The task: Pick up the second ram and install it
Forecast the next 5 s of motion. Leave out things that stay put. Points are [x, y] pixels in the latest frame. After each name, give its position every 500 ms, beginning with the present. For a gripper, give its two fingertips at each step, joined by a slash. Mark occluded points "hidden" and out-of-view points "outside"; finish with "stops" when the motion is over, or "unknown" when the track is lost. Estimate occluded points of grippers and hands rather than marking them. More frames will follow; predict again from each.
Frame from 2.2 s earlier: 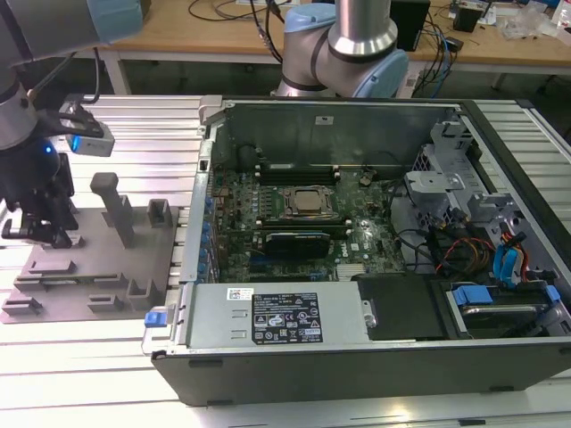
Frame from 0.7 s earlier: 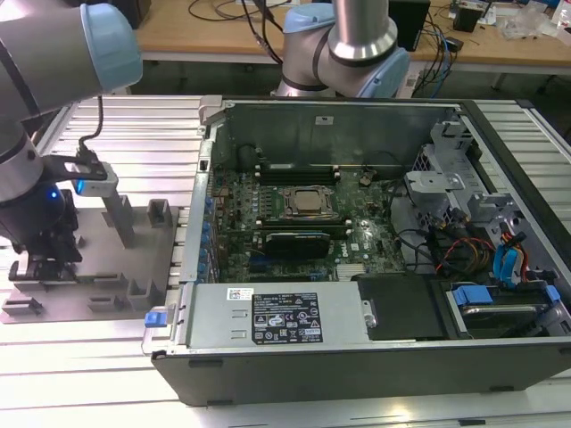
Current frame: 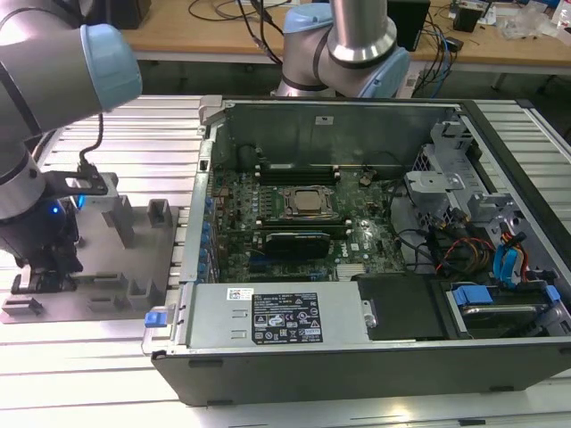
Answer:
green RAM stick: [69, 280] [69, 280] [68, 279] [66, 278] [64, 277] [62, 276] [58, 270] [54, 265] [49, 259] [45, 254] [40, 248]
gripper: [72, 277]/[67, 293] [73, 278]/[68, 294] [71, 285]/[70, 287] [71, 285]/[70, 286] [70, 285]/[70, 285] [66, 279]/[66, 280] [63, 274]/[63, 274] [60, 268]/[60, 269] [56, 262]/[56, 263] [52, 257]/[52, 258] [48, 251]/[48, 251]

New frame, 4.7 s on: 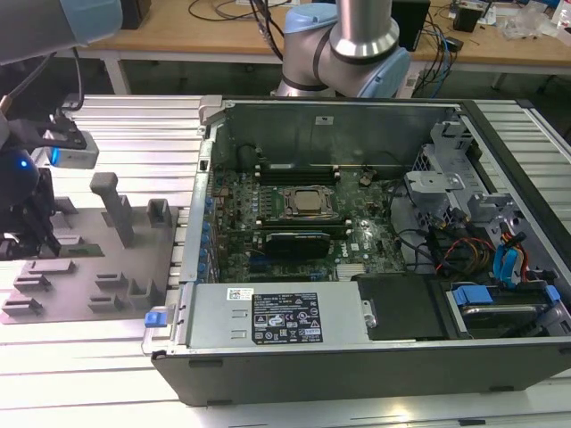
green RAM stick: [43, 252] [38, 246] [33, 239] [28, 233] [22, 225] [15, 217] [8, 208] [3, 199] [0, 189] [0, 177] [0, 163]
gripper: [51, 254]/[50, 255] [46, 248]/[46, 248] [42, 241]/[42, 241] [39, 235]/[38, 235] [33, 225]/[32, 226] [27, 216]/[27, 216] [21, 206]/[21, 207] [15, 196]/[14, 197] [8, 185]/[8, 186] [1, 174]/[1, 175] outside

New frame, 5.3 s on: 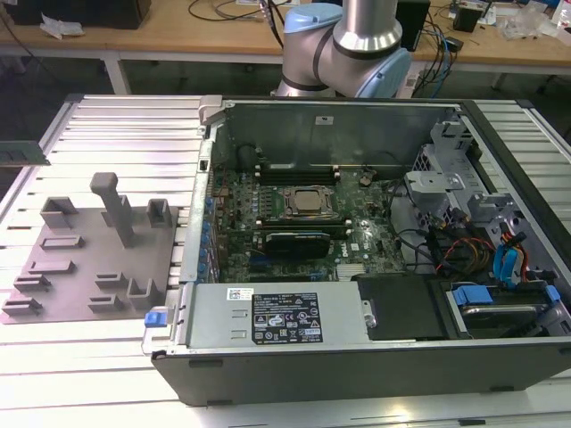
green RAM stick: [0, 154] [0, 148] [0, 142] [0, 135] [0, 130] [9, 129] [23, 128] [39, 128] [60, 126] [82, 124] [104, 122]
gripper: outside outside outside outside [14, 129]/[14, 129] [30, 128]/[29, 128] [46, 127]/[46, 128] [63, 126]/[63, 127] [85, 125]/[85, 126] [106, 124]/[106, 125] [124, 123]/[124, 124]

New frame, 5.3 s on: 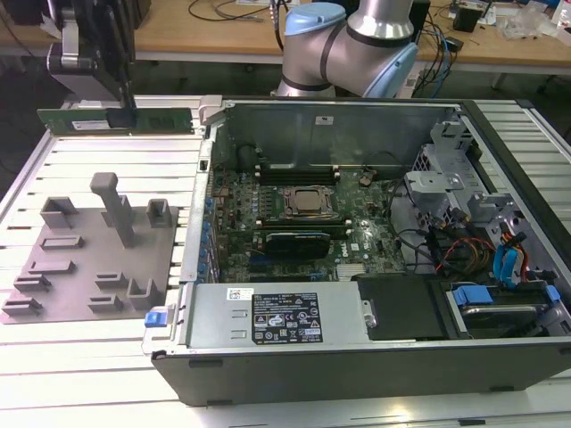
green RAM stick: [117, 121] [125, 116] [132, 114] [139, 113] [156, 115] [173, 117] [195, 119] [229, 120] [251, 121] [267, 121] [280, 123]
gripper: [134, 121]/[133, 122] [141, 115]/[141, 115] [149, 114]/[149, 114] [155, 114]/[154, 114] [162, 115]/[162, 115] [178, 119]/[178, 119] [212, 119]/[212, 120] [248, 120]/[248, 121] [261, 121]/[261, 121] [273, 121]/[273, 122] [284, 122]/[284, 123]

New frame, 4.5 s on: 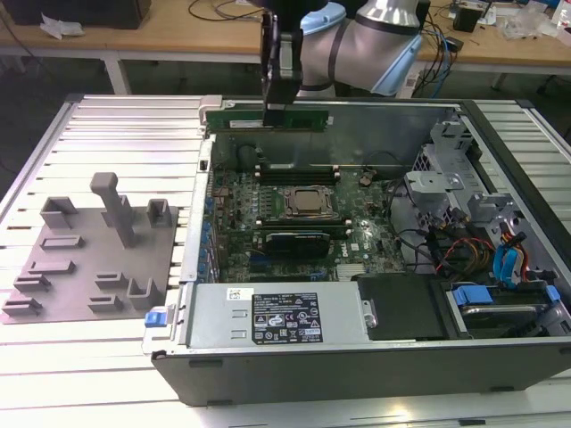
green RAM stick: [267, 121] [280, 123] [290, 129] [298, 141] [300, 147] [299, 152] [299, 157] [299, 158] [299, 162] [298, 169] [297, 174]
gripper: [273, 121]/[273, 122] [284, 122]/[284, 123] [297, 126]/[297, 126] [304, 140]/[304, 140] [303, 153]/[304, 154] [303, 156]/[303, 156] [303, 156]/[304, 156] [304, 156]/[304, 157] [303, 163]/[303, 163] [302, 169]/[302, 170] [301, 175]/[302, 175]

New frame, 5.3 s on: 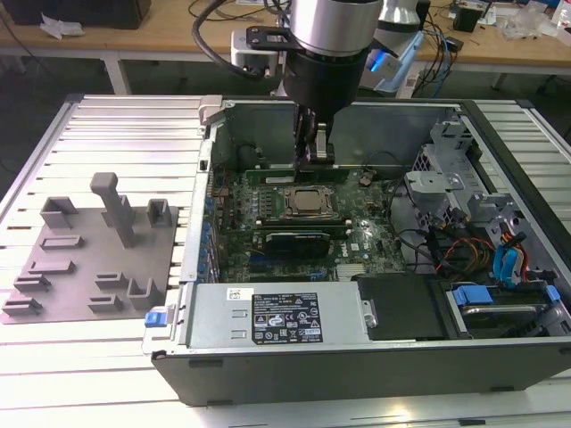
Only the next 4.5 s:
green RAM stick: [297, 177] [297, 181] [297, 186] [296, 192] [296, 197] [295, 203] [294, 209] [294, 214] stops
gripper: [301, 179]/[301, 179] [300, 183]/[301, 184] [300, 188]/[300, 189] [299, 192]/[300, 193] [299, 198]/[299, 198] [298, 204]/[298, 205] [297, 210]/[297, 211] [297, 215]/[297, 215] [296, 218]/[297, 218] [296, 221]/[296, 221]

